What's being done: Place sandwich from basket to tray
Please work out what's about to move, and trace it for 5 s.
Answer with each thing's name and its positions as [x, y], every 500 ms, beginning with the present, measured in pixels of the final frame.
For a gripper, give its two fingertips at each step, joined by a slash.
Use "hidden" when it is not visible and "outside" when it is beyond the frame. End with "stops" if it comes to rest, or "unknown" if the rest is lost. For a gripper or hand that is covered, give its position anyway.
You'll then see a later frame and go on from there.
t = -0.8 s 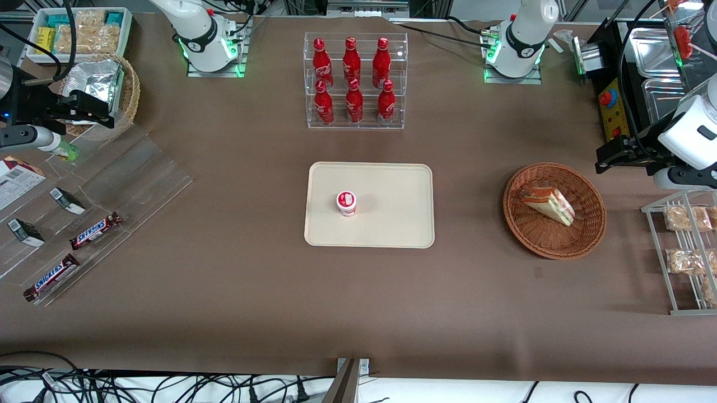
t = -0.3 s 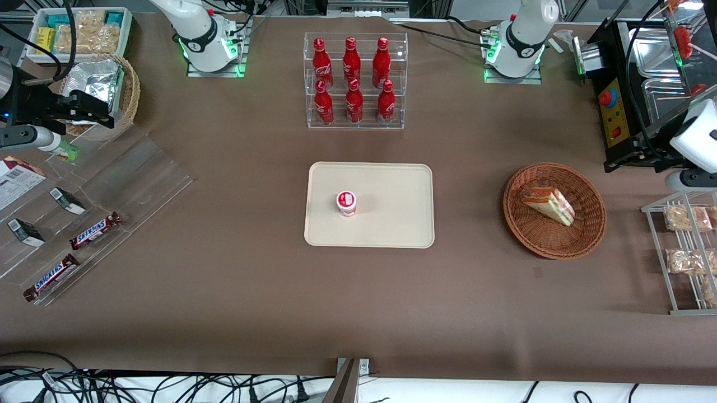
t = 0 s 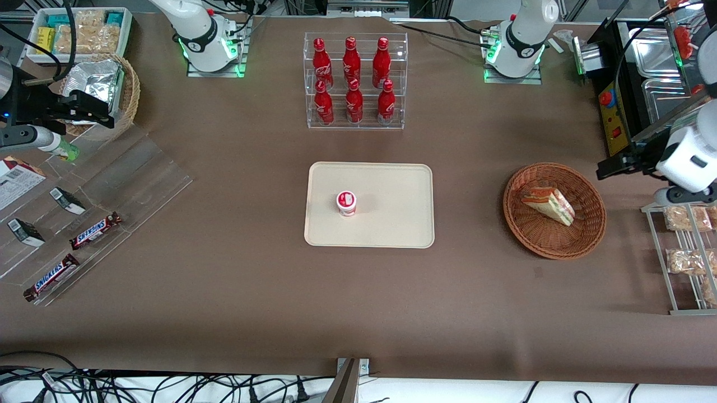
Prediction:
wrapped triangular sandwich: [549, 205] [549, 205] [549, 205] [549, 205] [549, 205] [550, 207] [552, 208] [563, 202] [571, 193] [530, 188] [466, 186]
gripper: [600, 176]/[641, 171] [573, 196]/[603, 178] [560, 204]/[579, 180] [551, 212]/[565, 187] [548, 214]/[560, 189] [542, 213]/[550, 193] [544, 209]/[549, 201] [560, 201]/[563, 196] [572, 189]/[577, 183] [541, 175]/[549, 172] [461, 170]/[470, 170]

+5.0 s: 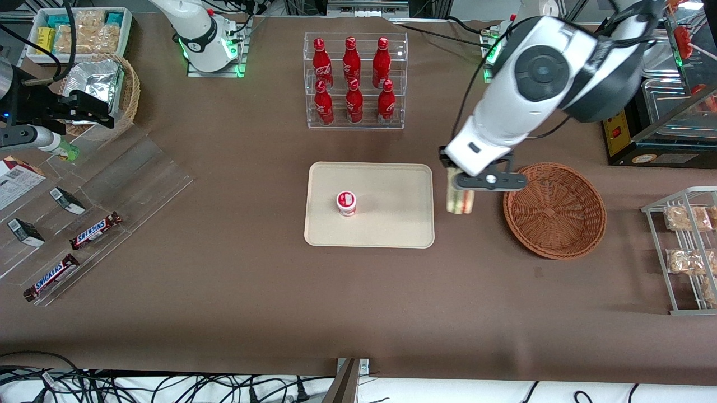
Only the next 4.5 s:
wrapped triangular sandwich: [459, 186] [412, 192] [399, 199] stops
gripper: [456, 170]/[464, 170] [409, 176]/[417, 177] [396, 189]/[403, 189] [396, 192]/[401, 192] [389, 191]/[403, 191] [387, 202]/[419, 198] [442, 207]/[480, 195] [478, 185]/[515, 168] [530, 176]/[569, 159] [596, 164]/[639, 157]

